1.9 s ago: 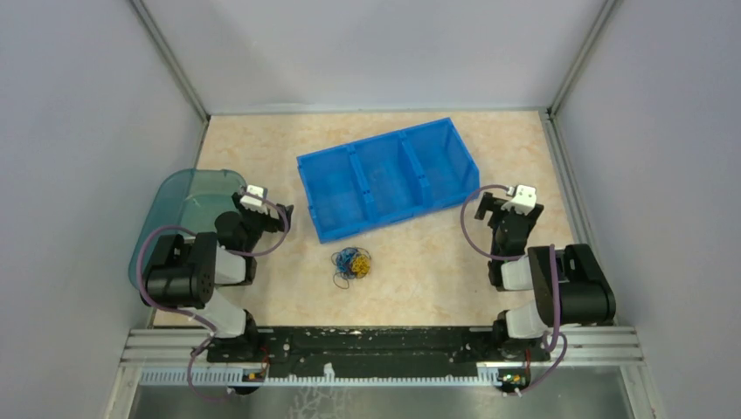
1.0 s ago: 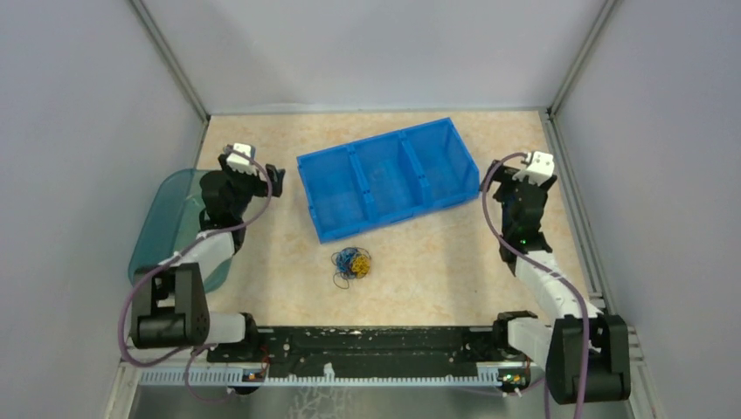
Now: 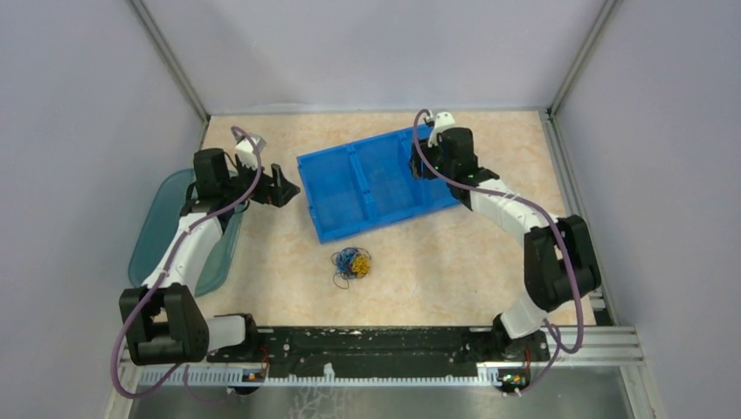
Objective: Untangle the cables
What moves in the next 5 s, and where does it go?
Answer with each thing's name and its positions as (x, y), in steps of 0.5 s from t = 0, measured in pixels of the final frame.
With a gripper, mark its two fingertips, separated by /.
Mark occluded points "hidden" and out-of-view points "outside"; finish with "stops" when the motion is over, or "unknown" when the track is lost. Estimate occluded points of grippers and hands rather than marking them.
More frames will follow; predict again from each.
tangled multicoloured cable bundle: (351, 265) (351, 265) (351, 265) (351, 265) (351, 265) (350, 265) (343, 262) (337, 260) (336, 256) (338, 251) (341, 247)
thin blue cable: (346, 262) (346, 262) (346, 262) (346, 262) (346, 262) (345, 261) (337, 259) (330, 257) (328, 253) (330, 248) (332, 243)
robot's left gripper: (275, 180)/(299, 188) (278, 183)/(301, 191) (279, 191)/(301, 202) (281, 197)/(302, 208) (283, 204)/(302, 218) (283, 209)/(301, 225) (287, 219)/(302, 237) (308, 235)/(316, 253) (317, 242)/(320, 254) (322, 244)/(322, 244) (315, 236)/(315, 236)
robot's right gripper: (408, 165)/(426, 160) (409, 173)/(415, 172) (404, 174)/(411, 174) (399, 169)/(415, 167) (357, 199)/(380, 189) (352, 264)/(362, 257) (353, 251)/(353, 251) (339, 247)/(339, 246) (329, 245)/(330, 244) (329, 239)/(329, 239) (364, 236)/(365, 235)

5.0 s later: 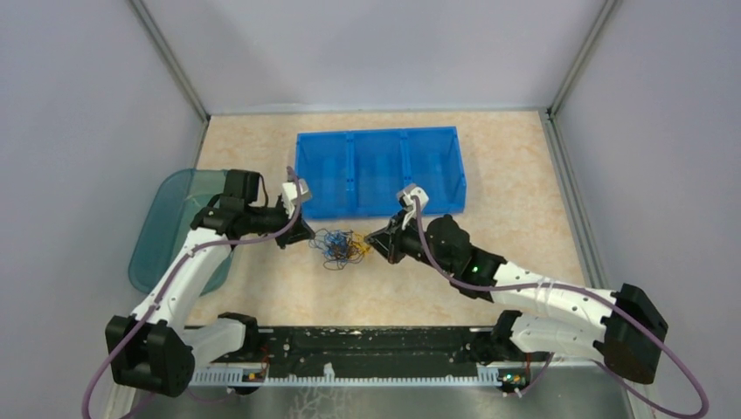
tangled multicoloured cable bundle: (342, 247) (336, 250) (334, 255) (341, 261) (313, 250) (335, 248) (335, 247) (335, 250) (334, 253) (326, 247) (328, 253)
thin blue cable: (332, 243) (332, 246) (333, 250) (338, 254) (313, 246) (331, 242) (332, 241) (333, 245) (332, 247) (325, 241) (328, 248)
robot's left gripper: (315, 235)/(315, 235) (314, 216)/(314, 216) (316, 221)/(316, 221) (317, 221)/(317, 221) (317, 216)/(317, 216) (317, 216)/(317, 216) (313, 214)/(320, 237) (314, 224)/(318, 255) (318, 223)/(323, 246) (318, 216)/(318, 216) (319, 215)/(319, 215)
robot's right gripper: (366, 236)/(366, 236) (388, 258)/(389, 258) (372, 246)/(396, 232) (320, 242)/(335, 219) (313, 239)/(322, 226) (321, 221)/(323, 219) (321, 222)/(322, 222) (324, 230)/(324, 229) (321, 224)/(321, 223) (321, 228)/(323, 226) (321, 231)/(341, 210)

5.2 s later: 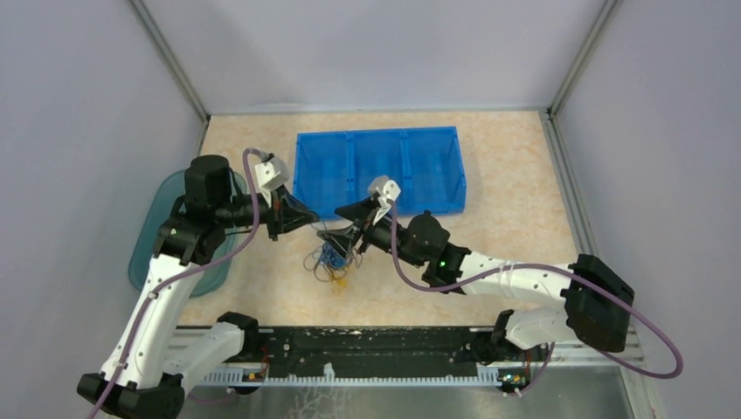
tangled multicoloured cable bundle: (332, 260) (328, 257) (321, 248) (319, 245) (320, 245) (320, 245) (319, 246) (318, 247) (323, 255) (339, 267) (347, 273)
thin blue cable: (332, 256) (331, 255) (326, 247) (321, 240) (324, 241) (324, 241) (324, 241) (323, 244) (328, 254) (345, 266) (354, 271)
robot's left gripper: (320, 217)/(320, 217) (319, 211)/(319, 211) (318, 209)/(318, 209) (304, 166)/(304, 166) (310, 142)/(310, 142) (323, 142)/(323, 142) (318, 142)/(329, 153) (280, 159)/(303, 176) (278, 172)/(298, 190) (294, 198)/(307, 218) (302, 208)/(313, 230)
robot's right gripper: (318, 231)/(334, 210) (309, 240)/(318, 226) (307, 228)/(318, 214) (312, 249)/(325, 233) (341, 250)/(359, 233) (360, 242)/(381, 227) (363, 241)/(384, 227) (321, 243)/(337, 229) (314, 250)/(315, 249) (342, 260)/(342, 260) (353, 259)/(363, 248)

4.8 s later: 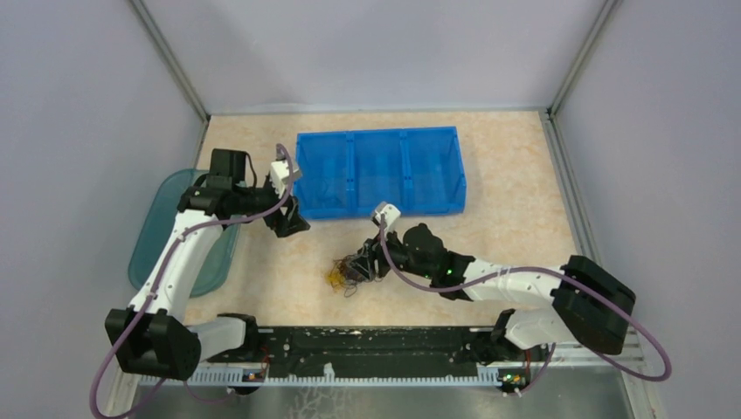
tangled multicoloured cable bundle: (346, 273) (347, 272) (348, 272) (348, 272) (348, 272) (346, 262) (351, 258) (341, 269) (328, 273) stops
thin blue cable: (353, 271) (354, 271) (355, 271) (355, 271) (355, 271) (353, 262) (355, 258) (347, 262) (331, 266) stops
robot's left gripper: (298, 205)/(310, 226) (308, 219)/(317, 240) (312, 228)/(319, 250) (312, 229)/(319, 250) (313, 229)/(319, 250) (316, 227)/(321, 251) (327, 231)/(330, 256) (333, 235)/(335, 254) (335, 244)/(335, 244) (333, 229)/(333, 229) (334, 225)/(334, 225)
robot's right gripper: (347, 262)/(357, 251) (355, 264)/(365, 254) (358, 257)/(363, 252) (357, 263)/(361, 259) (359, 261)/(360, 260) (352, 249)/(352, 248) (339, 235)/(339, 235) (319, 221)/(319, 221) (318, 221)/(322, 215) (343, 254)/(352, 237) (314, 246)/(322, 229)

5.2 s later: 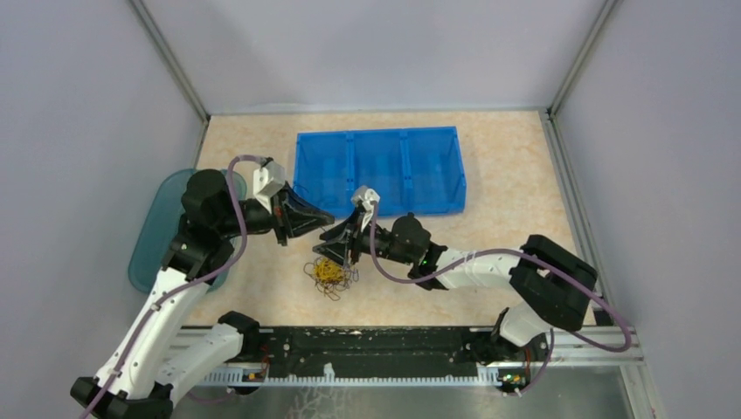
tangled multicoloured cable bundle: (331, 274) (331, 267) (339, 272) (346, 276) (349, 280) stops
thin blue cable: (331, 263) (321, 219) (306, 183) (282, 139) (213, 56) (256, 125) (287, 139) (303, 130) (317, 122) (319, 142) (323, 157)
robot's left gripper: (334, 219)/(334, 219) (330, 188)/(330, 188) (313, 140)/(313, 140) (266, 66)/(266, 66) outside (276, 55)/(276, 55) (305, 82)/(305, 82) (320, 88)/(320, 88) (323, 89)/(323, 89) (333, 108)/(333, 108) (336, 106)/(336, 106)
robot's right gripper: (313, 247)/(319, 236) (317, 252)/(323, 243) (334, 266)/(341, 259) (343, 270)/(352, 262) (348, 270)/(360, 260) (354, 253)/(371, 237) (366, 243)/(385, 229) (376, 244)/(395, 231) (381, 244)/(400, 231) stops

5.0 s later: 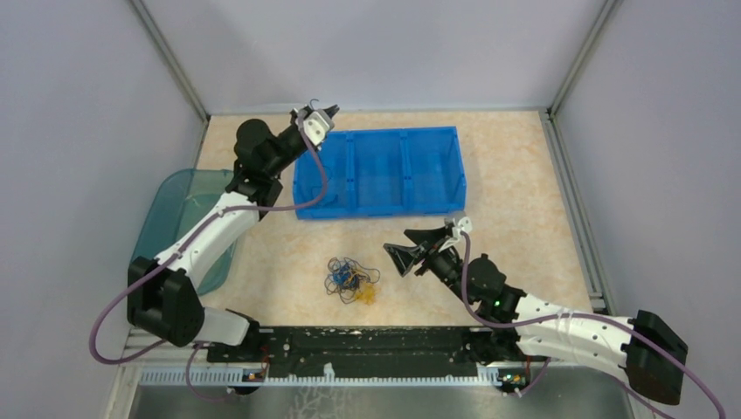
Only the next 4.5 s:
thin blue cable: (323, 156) (324, 163) (326, 169) stops
robot's left gripper: (336, 107)/(336, 107) (335, 135)/(336, 136) (321, 155)/(330, 170) (315, 160)/(329, 185) (322, 210)/(329, 236) (323, 218)/(328, 245) (325, 216)/(328, 246) (325, 220)/(328, 250) (329, 222)/(330, 252) (338, 231)/(337, 259)
robot's right gripper: (385, 243)/(404, 230) (385, 244)/(404, 232) (385, 246)/(405, 234) (374, 262)/(392, 249) (367, 275)/(377, 264) (357, 269)/(362, 262) (360, 275)/(368, 263) (366, 270)/(366, 270) (348, 244)/(348, 244) (337, 235)/(337, 234)

